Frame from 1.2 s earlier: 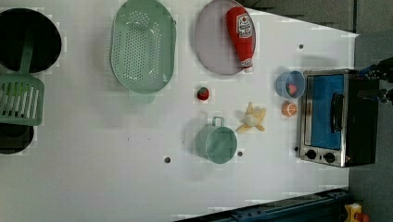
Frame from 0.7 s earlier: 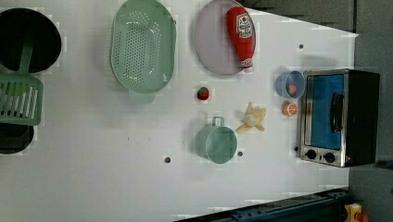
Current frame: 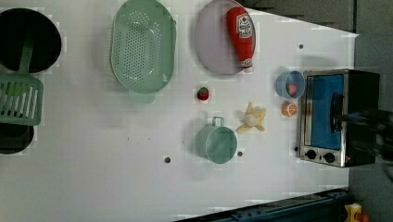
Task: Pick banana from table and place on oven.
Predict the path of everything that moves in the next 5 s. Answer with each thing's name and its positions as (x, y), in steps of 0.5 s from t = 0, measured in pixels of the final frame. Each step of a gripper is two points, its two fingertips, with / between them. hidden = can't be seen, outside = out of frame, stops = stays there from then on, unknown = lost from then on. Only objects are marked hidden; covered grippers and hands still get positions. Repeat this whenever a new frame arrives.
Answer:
peeled toy banana: (252, 118) (252, 118) (252, 118) (258, 116) (271, 111) (297, 108) (360, 111) (378, 117) (382, 120) (379, 114) (369, 114)
black robot gripper: (336, 118)/(350, 145) (275, 109)/(290, 129) (255, 110)/(269, 129) (249, 110)/(261, 126) (260, 107)/(269, 119) (284, 105)/(290, 114) (348, 107)/(355, 117) (369, 111)/(375, 119) (371, 116)/(378, 123) (369, 110)/(375, 118) (364, 110)/(373, 122)

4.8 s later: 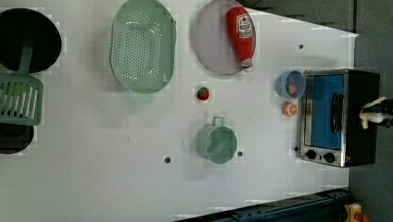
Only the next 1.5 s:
peeled toy banana: (372, 113) (364, 115) stops
black robot gripper: (362, 110)/(370, 119) (366, 109)/(378, 126) outside outside

